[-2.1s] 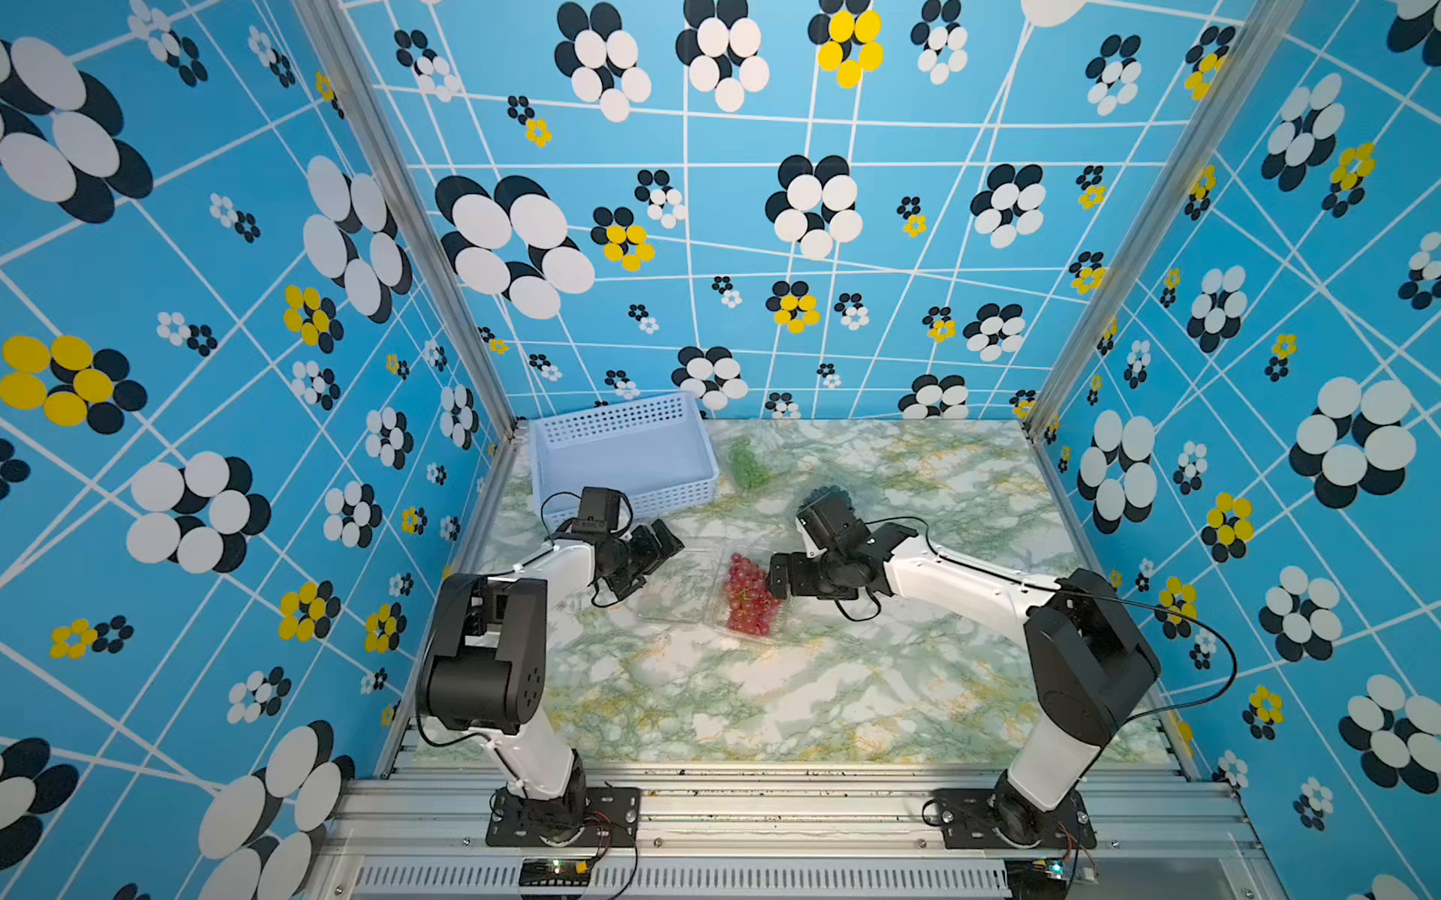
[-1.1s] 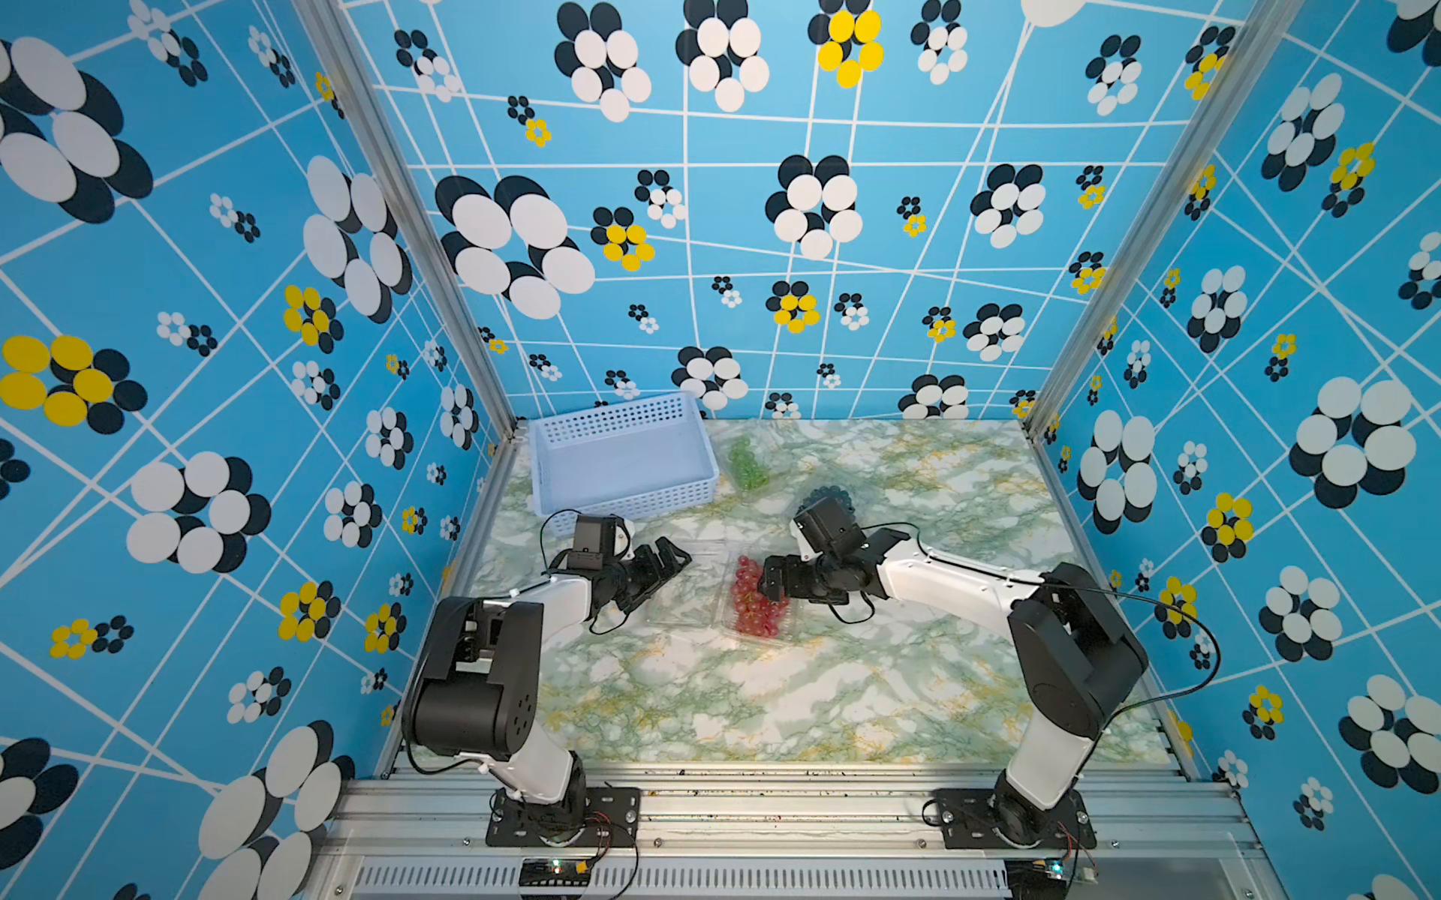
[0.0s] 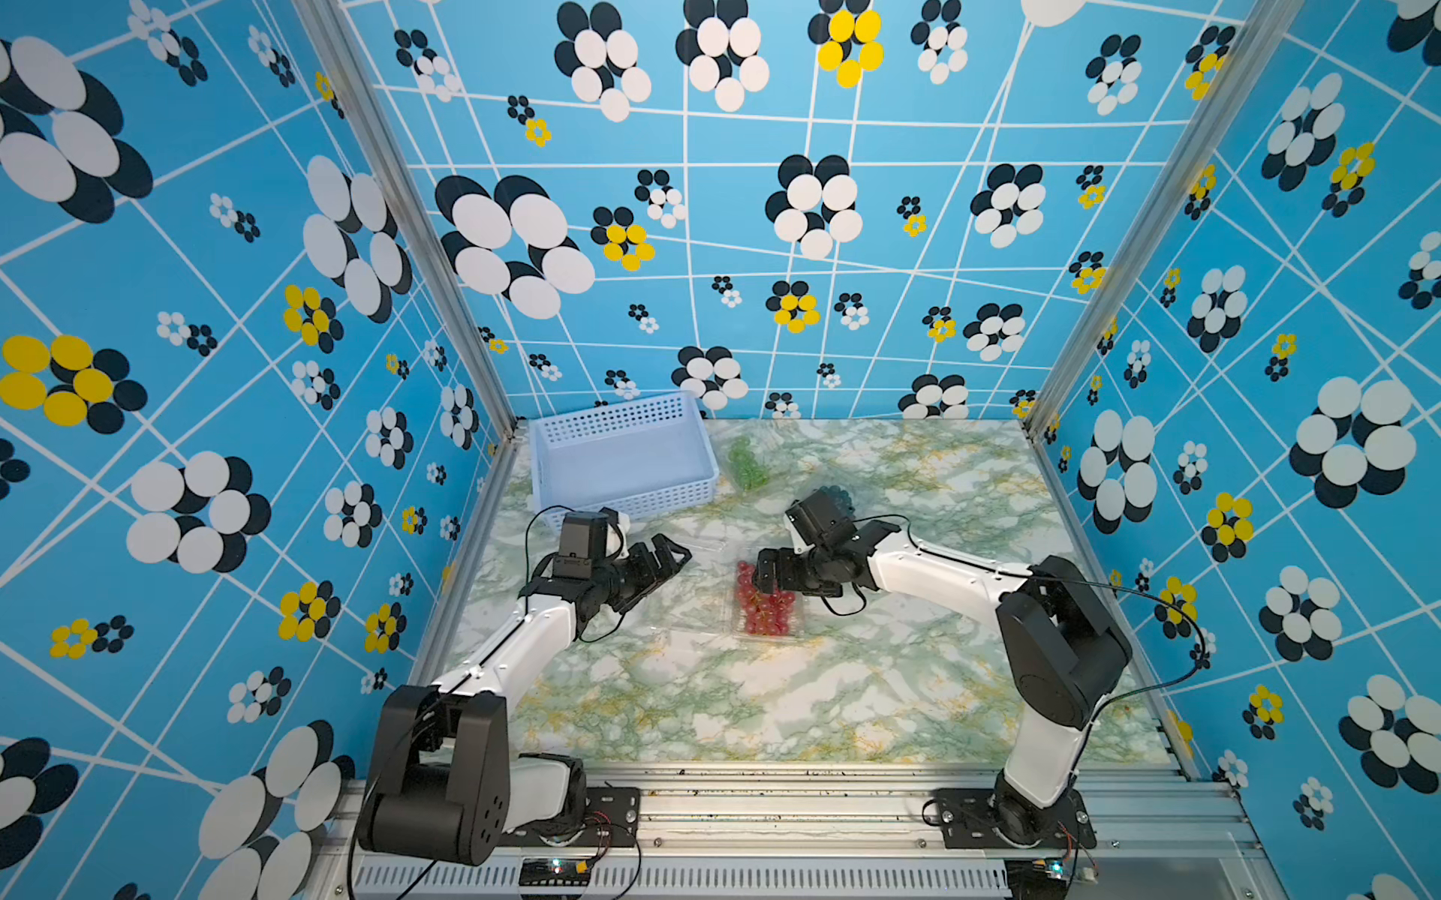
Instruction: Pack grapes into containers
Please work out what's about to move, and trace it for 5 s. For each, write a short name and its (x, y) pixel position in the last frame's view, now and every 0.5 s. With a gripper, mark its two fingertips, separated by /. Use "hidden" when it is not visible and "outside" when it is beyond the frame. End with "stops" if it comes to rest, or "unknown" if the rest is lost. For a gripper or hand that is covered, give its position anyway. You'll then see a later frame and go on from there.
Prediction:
clear plastic clamshell container: (732, 594) (743, 594) (752, 597) (744, 601) (739, 600) (739, 599) (740, 600) (741, 601) (732, 598) (700, 594) (705, 595)
red grape bunch: (763, 601) (761, 601) (757, 602) (746, 605) (739, 605) (739, 603) (740, 603) (741, 603) (732, 598) (702, 596) (705, 598)
robot's left gripper: (654, 584)/(690, 555) (684, 575)/(722, 552) (702, 569)/(741, 549) (699, 576)/(737, 556) (691, 569)/(729, 548) (724, 579)/(762, 558) (724, 578)/(761, 554) (714, 578)/(749, 554) (672, 586)/(709, 561) (657, 626)/(692, 596) (667, 587)/(701, 556)
robot's right gripper: (754, 581)/(802, 584) (753, 581)/(801, 585) (749, 583)/(797, 588) (734, 586)/(781, 592) (728, 572)/(774, 580) (776, 577)/(824, 586) (778, 586)/(824, 595) (756, 600)/(794, 607) (735, 594)/(767, 601) (699, 566)/(730, 574) (727, 566)/(759, 576)

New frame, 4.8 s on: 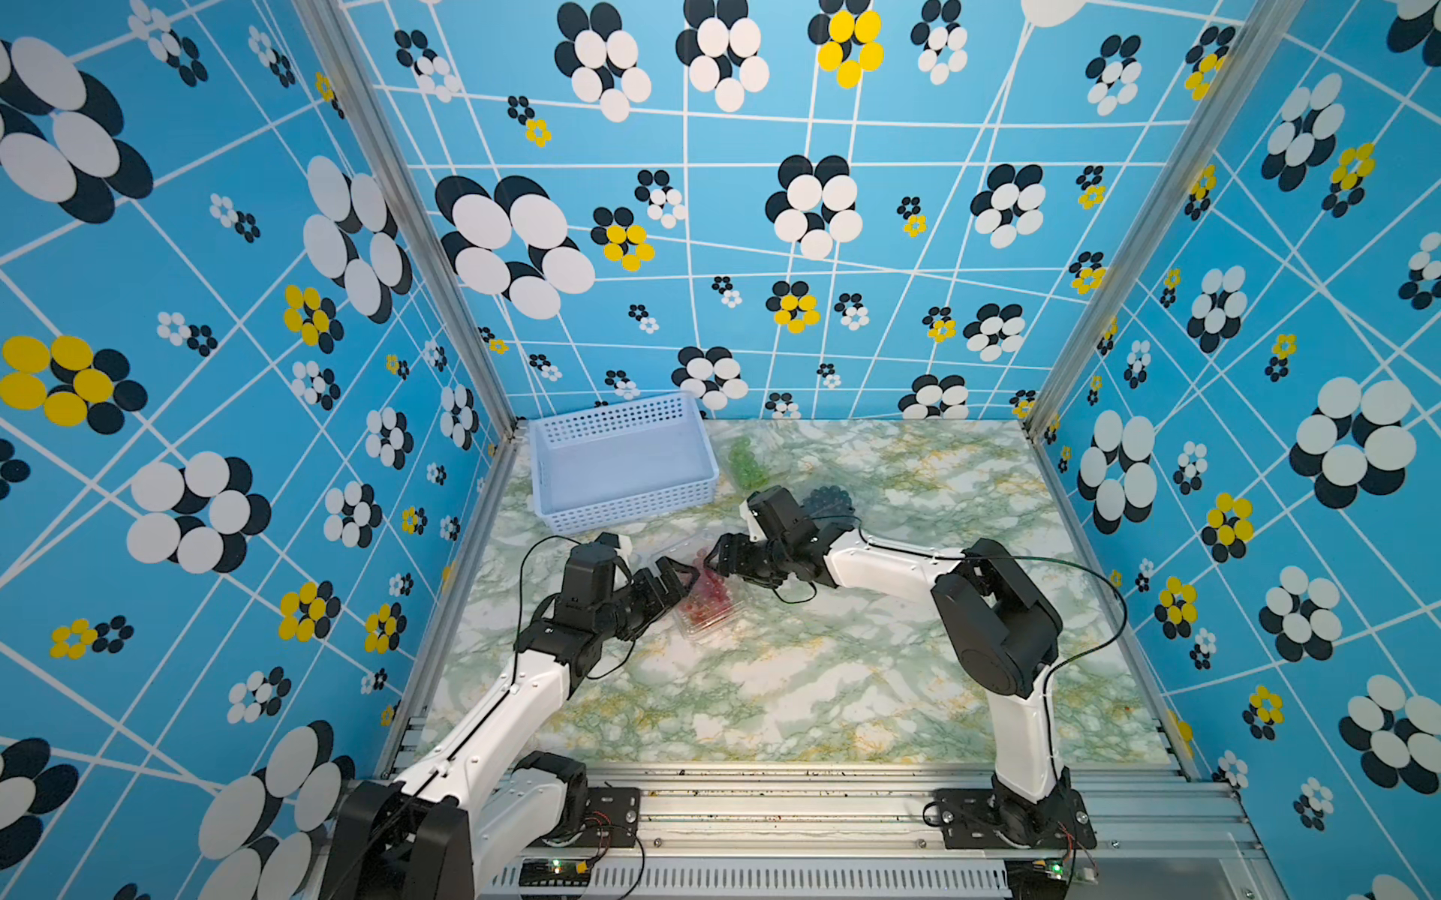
robot's left gripper: (662, 603)/(697, 573) (692, 572)/(728, 545) (704, 574)/(740, 548) (704, 575)/(741, 549) (704, 573)/(741, 548) (703, 574)/(740, 548) (702, 573)/(740, 548) (689, 570)/(726, 544) (634, 565)/(672, 535) (647, 603)/(680, 566) (687, 546)/(719, 515)
robot's right gripper: (706, 563)/(738, 572) (739, 581)/(772, 590) (758, 601)/(782, 608) (752, 591)/(766, 597) (748, 596)/(758, 600) (747, 598)/(753, 601) (742, 600)/(746, 602) (744, 599)/(752, 603) (733, 561)/(770, 567) (727, 576)/(767, 579) (740, 574)/(779, 579)

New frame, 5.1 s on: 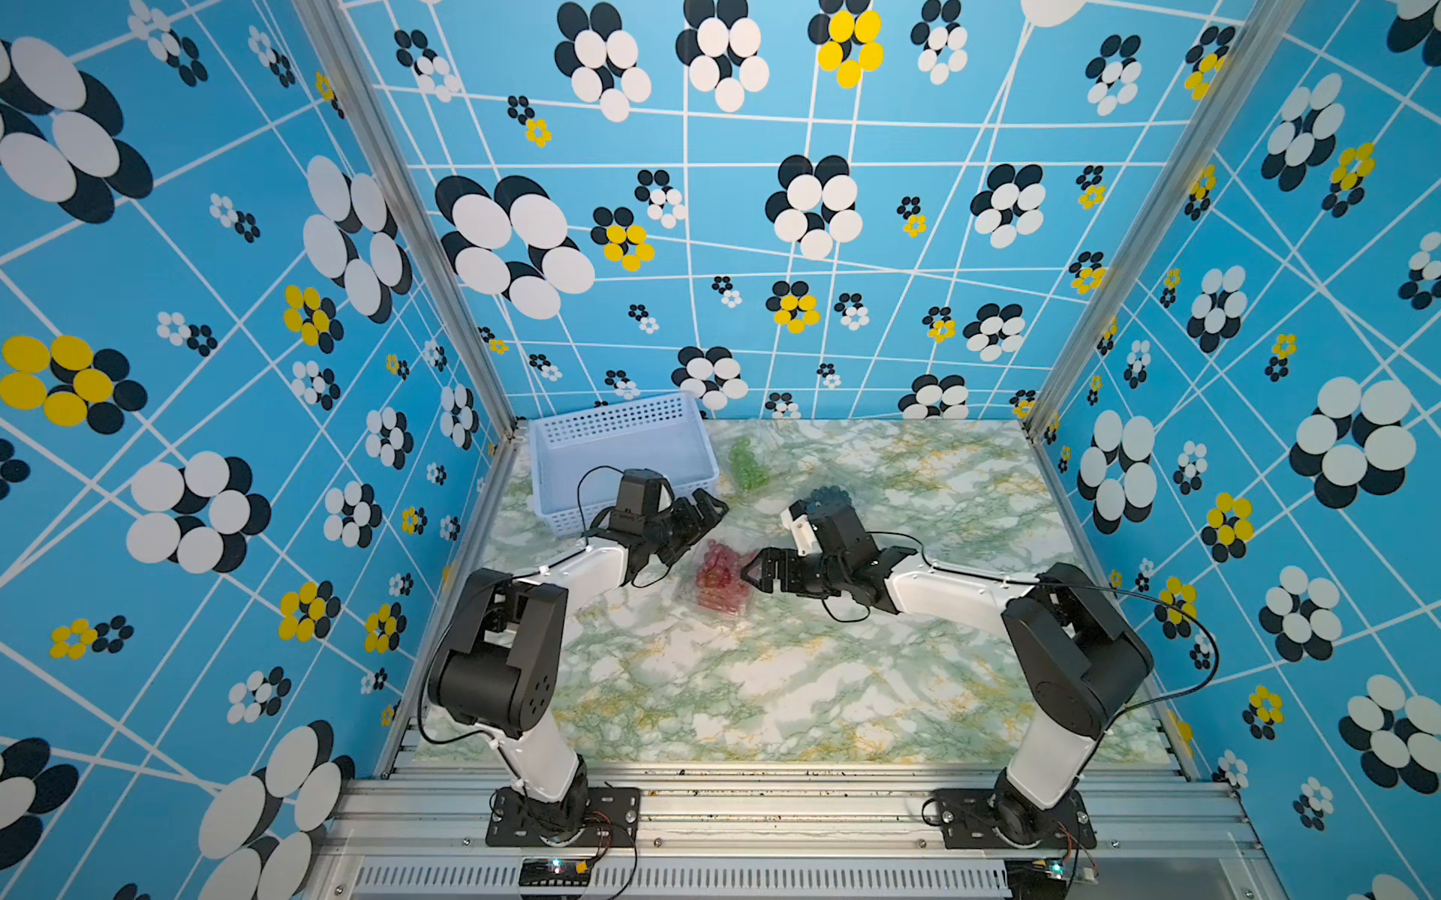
robot's left gripper: (695, 538)/(727, 508) (663, 538)/(698, 508) (650, 539)/(689, 509) (696, 549)/(739, 527) (709, 552)/(751, 531) (709, 557)/(751, 537) (710, 557)/(751, 537) (710, 558)/(751, 539) (706, 557)/(746, 537) (691, 553)/(734, 536) (608, 507)/(665, 497)
robot's right gripper: (742, 575)/(781, 581) (732, 581)/(768, 589) (699, 583)/(735, 592) (765, 562)/(795, 578) (770, 556)/(786, 568) (766, 550)/(776, 559) (764, 550)/(771, 557) (759, 549)/(762, 553) (757, 550)/(758, 552) (762, 540)/(775, 548) (846, 489)/(895, 503)

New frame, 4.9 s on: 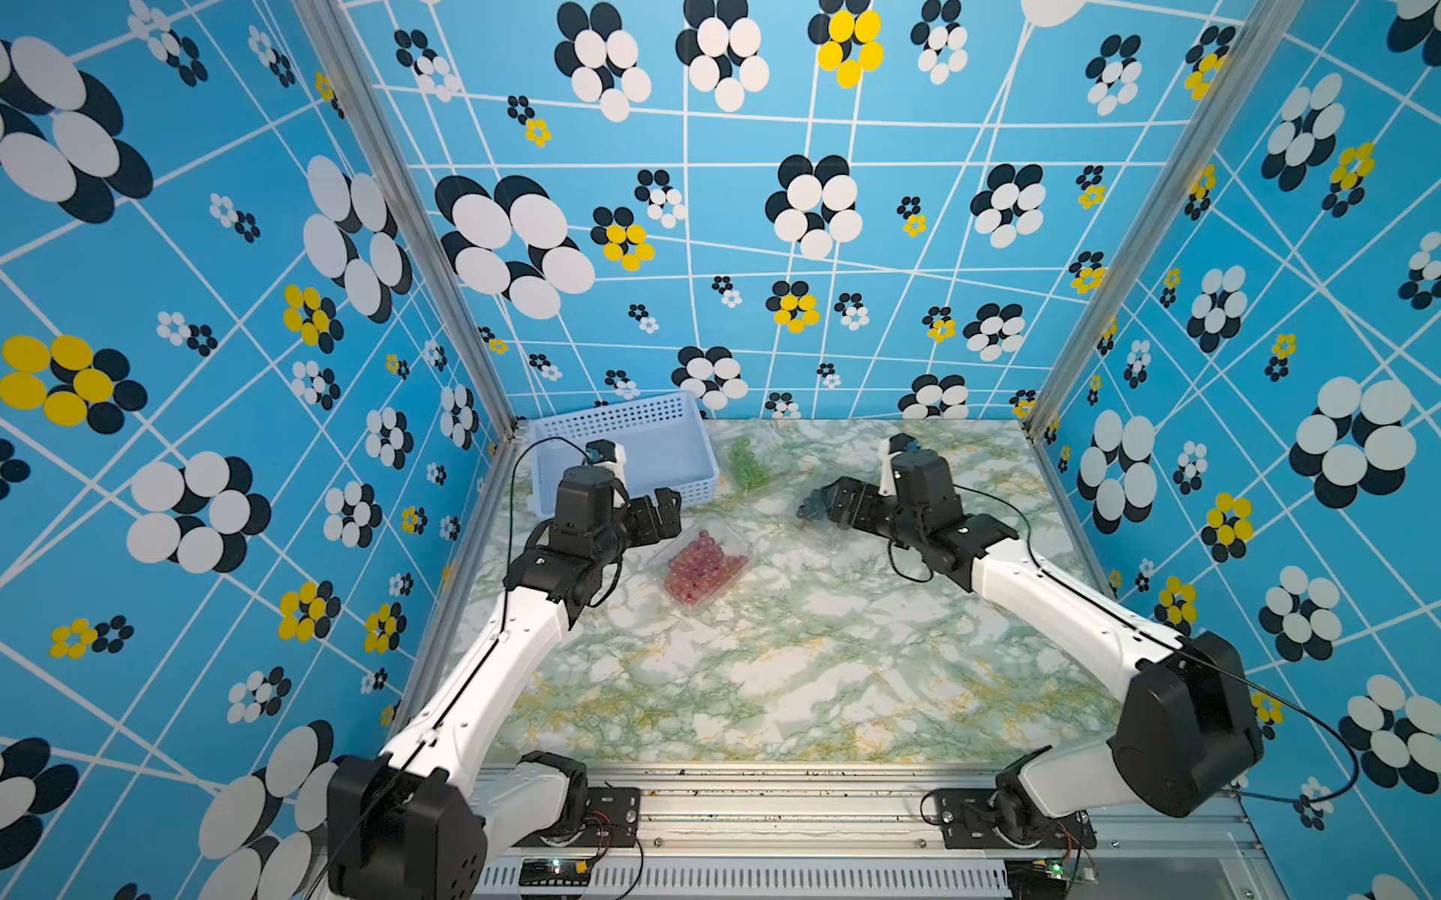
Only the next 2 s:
robot's left gripper: (624, 508)/(679, 498) (530, 591)/(592, 572) (525, 589)/(584, 570) (562, 559)/(618, 553) (566, 542)/(621, 537)
robot's right gripper: (824, 493)/(869, 507) (966, 544)/(1028, 565) (977, 558)/(1037, 575) (957, 538)/(1017, 551) (960, 543)/(1017, 556)

